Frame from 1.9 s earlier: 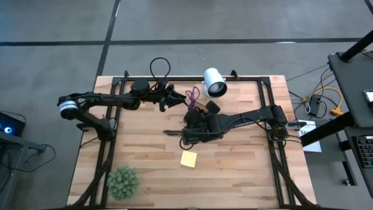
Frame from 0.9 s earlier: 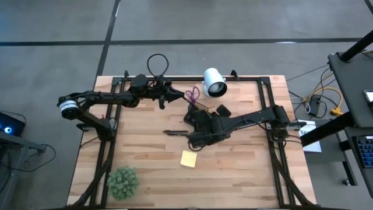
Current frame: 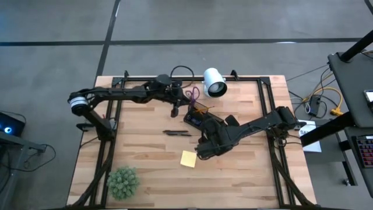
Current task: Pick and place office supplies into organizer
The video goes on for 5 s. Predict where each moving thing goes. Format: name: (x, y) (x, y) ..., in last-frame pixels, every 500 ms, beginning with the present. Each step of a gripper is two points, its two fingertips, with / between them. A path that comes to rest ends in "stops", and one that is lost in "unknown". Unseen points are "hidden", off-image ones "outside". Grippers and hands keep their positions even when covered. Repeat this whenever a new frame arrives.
black pen: (179, 134) (179, 134) (179, 134) (179, 134) (179, 134) (179, 134) (179, 134) (176, 129) (177, 125) stops
robot's left gripper: (191, 100)/(191, 101) (194, 104)/(194, 109) (183, 104)/(183, 112) (163, 124)/(162, 131) (158, 123)/(157, 129) (158, 123)/(158, 130) (159, 123)/(159, 129) (159, 121)/(158, 128) (159, 112)/(158, 120) (166, 116)/(165, 125) (175, 116)/(173, 124)
robot's right gripper: (213, 128)/(217, 125) (213, 128)/(217, 125) (207, 132)/(210, 128) (192, 140)/(193, 137) (189, 137)/(189, 134) (189, 137)/(189, 134) (189, 136)/(189, 136) (186, 136)/(186, 135) (188, 128)/(188, 128) stops

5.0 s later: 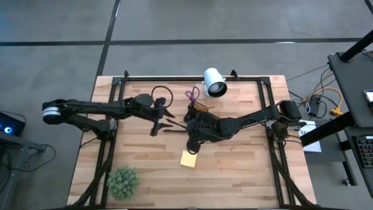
black pen: (178, 124) (178, 124) hidden hidden hidden (195, 108) stops
robot's left gripper: (175, 116)/(173, 124) (175, 121)/(175, 122) (176, 107)/(176, 108) (188, 101)/(187, 102) (194, 101)/(192, 104) (183, 109)/(180, 117) (170, 123)/(168, 128) (170, 125)/(168, 131) (171, 127)/(170, 131) (170, 128)/(170, 129) (165, 118)/(165, 118)
robot's right gripper: (189, 130)/(189, 129) (189, 129)/(189, 129) (210, 137)/(213, 134) (213, 144)/(217, 141) (213, 143)/(216, 140) (213, 142)/(216, 138) (199, 144)/(201, 140) (194, 134)/(196, 130) (194, 133)/(196, 128) stops

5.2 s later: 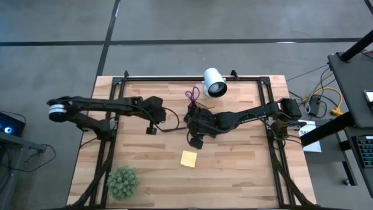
robot's left gripper: (166, 119)/(166, 119) (165, 125)/(165, 125) (161, 122)/(161, 122) (157, 120)/(157, 120) (157, 121)/(157, 121) (161, 127)/(161, 127) (162, 132)/(162, 132) (163, 131)/(163, 133) (163, 130)/(162, 136) (164, 132)/(163, 134) (162, 131)/(162, 132)
robot's right gripper: (191, 131)/(192, 126) (184, 135)/(184, 130) (180, 131)/(180, 127) (182, 132)/(182, 129) (184, 134)/(184, 133) (184, 139)/(184, 139) (182, 139)/(182, 138) (181, 139)/(182, 138) (181, 138)/(181, 138) (179, 138)/(179, 137) (178, 136)/(178, 134)

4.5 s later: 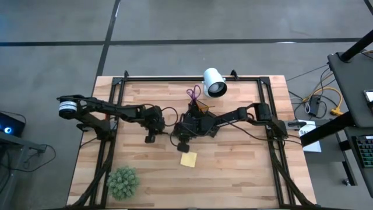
black pen: (169, 134) (169, 126) (171, 115) (182, 100) (193, 106) hidden (196, 107) stops
robot's left gripper: (164, 132)/(163, 134) (162, 131)/(162, 132) (159, 108)/(159, 109) (174, 85)/(174, 85) (185, 91)/(184, 91) (195, 100)/(192, 100) (181, 108)/(179, 114) (174, 139)/(173, 143) (182, 152)/(180, 155) (186, 155)/(184, 158) (186, 156)/(184, 159)
robot's right gripper: (179, 138)/(179, 137) (178, 136)/(178, 134) (197, 135)/(198, 132) (214, 145)/(217, 143) (215, 148)/(217, 146) (215, 148)/(217, 146) (210, 152)/(211, 149) (198, 162)/(197, 157) (192, 168)/(190, 160) stops

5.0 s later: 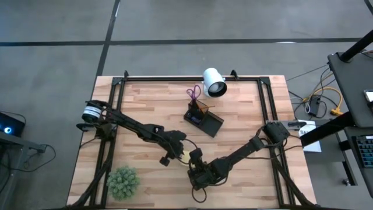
yellow sticky note pad: (188, 159) (187, 156) (186, 154) (185, 152) (185, 150) (185, 149) hidden hidden hidden hidden hidden
robot's left gripper: (186, 156)/(184, 159) (186, 156)/(184, 159) (189, 139)/(188, 143) (185, 143)/(184, 146) (185, 145)/(183, 148) (185, 145)/(183, 148) (181, 135)/(180, 138) (177, 132)/(176, 135) (172, 133)/(171, 136) stops
robot's right gripper: (193, 167)/(191, 161) (192, 162)/(191, 158) (191, 161)/(189, 158) (191, 161)/(190, 157) (189, 155)/(188, 150) (187, 151)/(187, 151) (201, 138)/(201, 138) (210, 131)/(210, 131) (213, 124)/(213, 124) (213, 125)/(213, 124) (213, 134)/(215, 129)

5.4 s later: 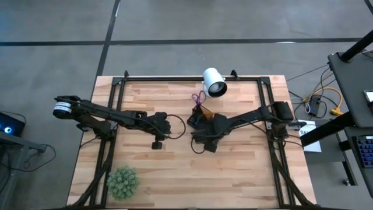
black pen: (203, 110) (203, 110) (203, 110) (202, 109) (202, 109) (200, 110) (197, 114) stops
black pen: (199, 111) (199, 111) (199, 111) (198, 111) (198, 110) (197, 112) (194, 116) stops
black pen: (200, 112) (200, 112) (200, 112) (199, 111) (199, 111) (198, 112) (195, 116) stops
robot's left gripper: (172, 133)/(172, 136) (176, 118)/(176, 122) (187, 110)/(187, 112) (189, 121)/(189, 124) (187, 106)/(187, 110) (189, 117)/(189, 119) (183, 127)/(182, 130) (169, 116)/(169, 119) (150, 113)/(148, 117) (135, 123)/(133, 126) (139, 121)/(137, 124)
robot's right gripper: (213, 137)/(215, 130) (218, 143)/(223, 140) (233, 143)/(237, 144) (229, 132)/(232, 131) (229, 129)/(232, 129) (228, 130)/(230, 130) (227, 125)/(230, 124) (229, 126)/(231, 126) (233, 107)/(233, 106) (240, 113)/(240, 113) (242, 119)/(242, 119)

